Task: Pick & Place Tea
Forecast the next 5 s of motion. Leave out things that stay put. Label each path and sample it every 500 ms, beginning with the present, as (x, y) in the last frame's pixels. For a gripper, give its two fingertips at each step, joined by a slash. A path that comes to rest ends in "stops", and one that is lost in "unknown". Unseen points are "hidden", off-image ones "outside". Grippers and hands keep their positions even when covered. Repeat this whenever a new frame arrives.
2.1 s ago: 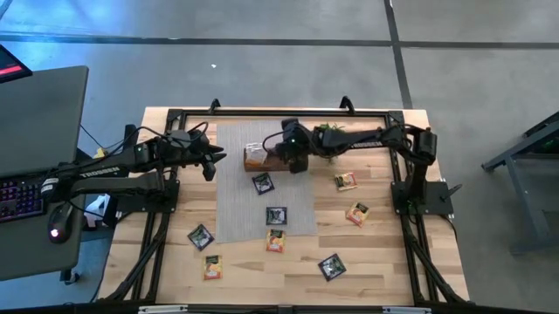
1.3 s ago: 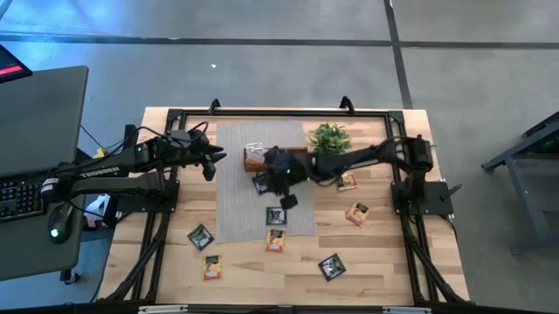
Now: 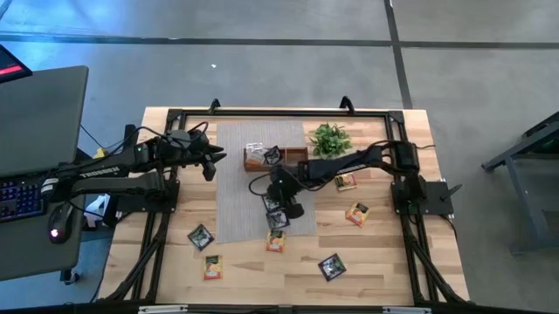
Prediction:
robot's right gripper: (274, 204)/(271, 197) (269, 197)/(267, 190) (271, 193)/(271, 192) (271, 162)/(271, 162) (275, 189)/(273, 182) (276, 192)/(275, 186) (275, 186)/(275, 185) (277, 148)/(277, 148) (274, 149)/(274, 148) (269, 163)/(268, 157) (266, 160)/(266, 159)

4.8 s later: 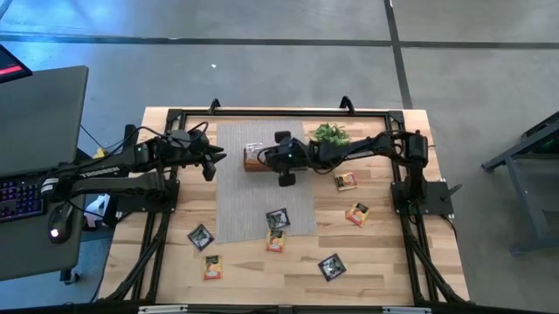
robot's left gripper: (224, 150)/(226, 155) (224, 150)/(226, 154) (224, 149)/(226, 154) (228, 164)/(229, 169) (214, 194)/(215, 198) (199, 223)/(201, 228) (197, 230)/(200, 235) (199, 229)/(199, 230) (230, 193)/(230, 193) (274, 153)/(274, 153) (278, 140)/(278, 141)
robot's right gripper: (267, 161)/(267, 158) (266, 159)/(266, 159) (267, 151)/(267, 151) (264, 182)/(264, 181) (267, 206)/(265, 200) (271, 195)/(270, 189) (268, 186)/(267, 180) (267, 187)/(267, 180) (292, 182)/(292, 176) (313, 204)/(313, 198) (314, 208)/(314, 201)

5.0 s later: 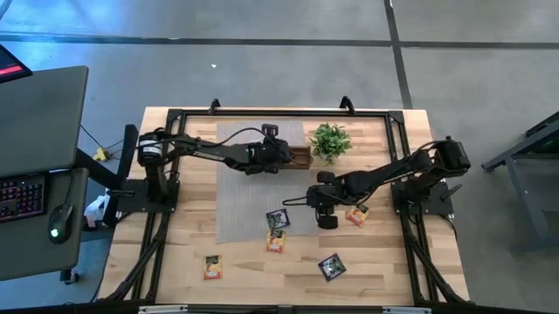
robot's left gripper: (278, 140)/(278, 141) (277, 138)/(276, 146) (252, 134)/(254, 142) (241, 154)/(243, 161) (252, 194)/(253, 199) (259, 215)/(261, 219) (266, 216)/(268, 220) (265, 219)/(267, 222) (267, 217)/(269, 220) stops
robot's right gripper: (314, 208)/(314, 201) (314, 208)/(314, 202) (320, 202)/(321, 195) (314, 210)/(314, 204) (289, 212)/(289, 209) (285, 217)/(285, 216) (286, 216)/(286, 216) (285, 216)/(285, 216) (283, 216)/(283, 216) (279, 215)/(279, 215) (276, 213)/(276, 213)

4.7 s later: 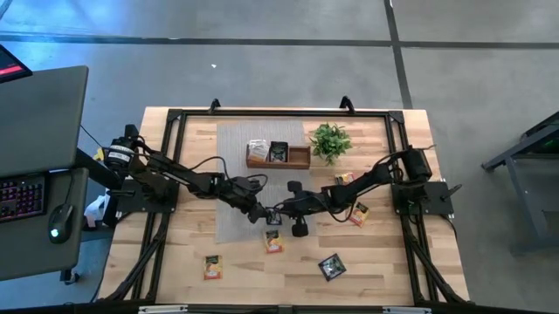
black tea packet: (273, 216) (276, 209) (277, 197) (277, 175) (277, 154) stops
robot's left gripper: (268, 214)/(270, 217) (267, 215)/(268, 215) (279, 183)/(279, 183) (269, 145)/(269, 145) (271, 150)/(271, 150) (279, 146)/(278, 151) (280, 144)/(280, 150) (275, 139)/(276, 146) (255, 128)/(256, 135) (248, 141)/(249, 148) (247, 140)/(248, 147)
robot's right gripper: (277, 213)/(277, 213) (276, 213)/(276, 213) (301, 197)/(301, 197) (311, 197)/(311, 197) (311, 198)/(311, 198) (311, 198)/(311, 198) (300, 186)/(300, 186) (283, 166)/(283, 166) (284, 161)/(284, 161) (279, 156)/(279, 156) (276, 148)/(276, 148)

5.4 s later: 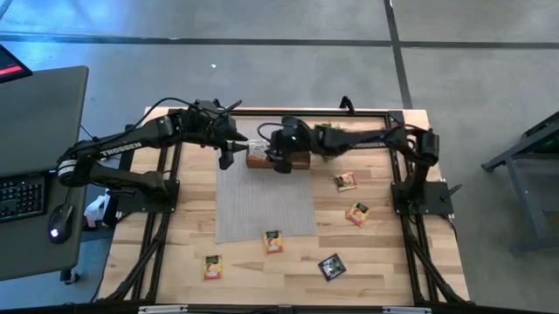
black tea packet: (332, 267) (332, 267) (332, 267) (332, 267) (332, 267) (332, 267) (332, 267) (332, 267) (332, 267) (332, 267) (330, 255)
robot's right gripper: (267, 147)/(268, 143) (271, 152)/(272, 144) (275, 152)/(275, 151) (275, 143)/(276, 142) (274, 149)/(274, 148) (278, 149)/(280, 146) (293, 179)/(294, 172) (325, 247)/(327, 242) (338, 262)/(342, 258) (337, 266)/(342, 263) (343, 257)/(344, 257)

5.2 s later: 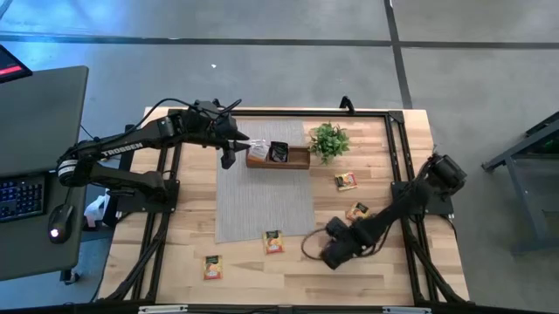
black tea packet: (329, 249) (324, 247) hidden hidden (291, 180) (276, 154) stops
robot's left gripper: (249, 139)/(250, 146) (248, 140)/(250, 147) (247, 141)/(249, 148) (248, 140)/(249, 147) (249, 139)/(250, 146) (249, 139)/(250, 146) (248, 137)/(250, 143) (248, 137)/(250, 144) (250, 145)/(251, 152) (255, 153)/(255, 160) (255, 152)/(255, 160)
robot's right gripper: (340, 248)/(340, 248) (330, 242)/(333, 237) (325, 245)/(330, 234) (327, 233)/(327, 231) (288, 169)/(288, 169) (280, 149)/(280, 149) (281, 154)/(281, 151) (279, 153)/(280, 146) (289, 172)/(290, 164) (330, 183)/(331, 175) (344, 187)/(342, 180)

